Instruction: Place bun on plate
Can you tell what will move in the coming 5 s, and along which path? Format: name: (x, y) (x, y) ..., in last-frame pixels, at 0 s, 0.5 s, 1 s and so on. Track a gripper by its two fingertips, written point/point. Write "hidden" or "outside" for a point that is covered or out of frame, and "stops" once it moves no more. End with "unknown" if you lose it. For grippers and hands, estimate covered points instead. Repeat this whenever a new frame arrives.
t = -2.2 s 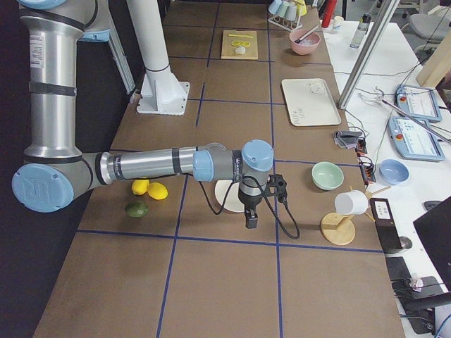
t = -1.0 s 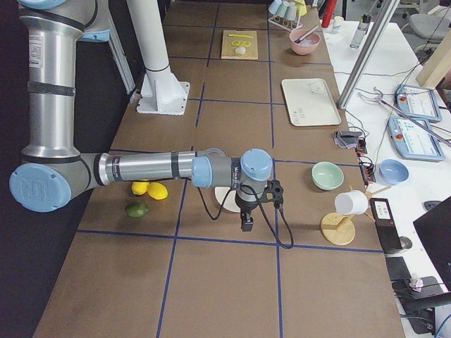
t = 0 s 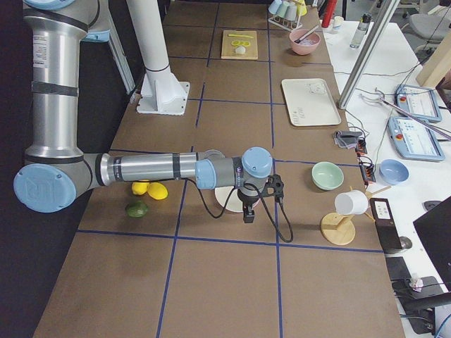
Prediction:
round cream plate: (236, 194) (236, 193) (237, 192) (238, 190) (241, 180) (244, 171) (254, 131) (252, 109) (250, 99) stops
robot's right gripper: (244, 196)/(247, 218) (247, 196)/(246, 218) (246, 201)/(244, 221) (242, 202)/(240, 220) (239, 207)/(238, 214) (241, 190)/(241, 191) (253, 149)/(253, 150) (250, 118)/(250, 119) (247, 110)/(247, 111) (245, 111)/(245, 111) (246, 109)/(244, 114)

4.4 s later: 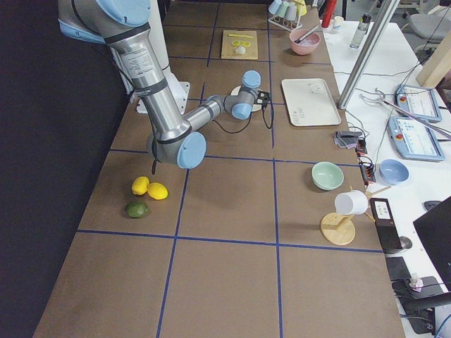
robot's left gripper: outside outside outside outside/(242, 2) (247, 20)/(240, 24) (248, 33)/(241, 39) (247, 40)/(241, 47) (245, 44)/(239, 50) (244, 45)/(238, 51) (242, 48)/(239, 51) (242, 49)/(241, 50)
robot's right gripper: (245, 111)/(245, 111) (245, 110)/(245, 113) (252, 102)/(248, 116) (269, 117)/(264, 135) (265, 146)/(262, 165) (263, 163)/(262, 182) (261, 175)/(263, 194) (259, 178)/(261, 198) stops

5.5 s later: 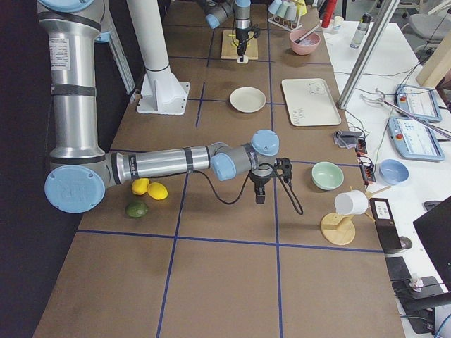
small white bun: (242, 59) (243, 75) (244, 92) (245, 100) stops
robot's left gripper: (242, 63)/(241, 65) (241, 85)/(241, 87) (247, 97)/(246, 99) (245, 98)/(245, 102) (245, 97)/(245, 103) (246, 92)/(246, 102) (252, 71)/(250, 80) (257, 38)/(252, 46) (262, 3)/(258, 8) outside outside
robot's right gripper: (257, 181)/(258, 201) (256, 181)/(258, 202) (255, 181)/(257, 201) (255, 181)/(256, 201) (254, 181)/(256, 201) (255, 181)/(256, 201) (255, 181)/(256, 202) (252, 188)/(255, 209) (248, 196)/(251, 218) (244, 206)/(247, 229) (243, 210)/(247, 233)

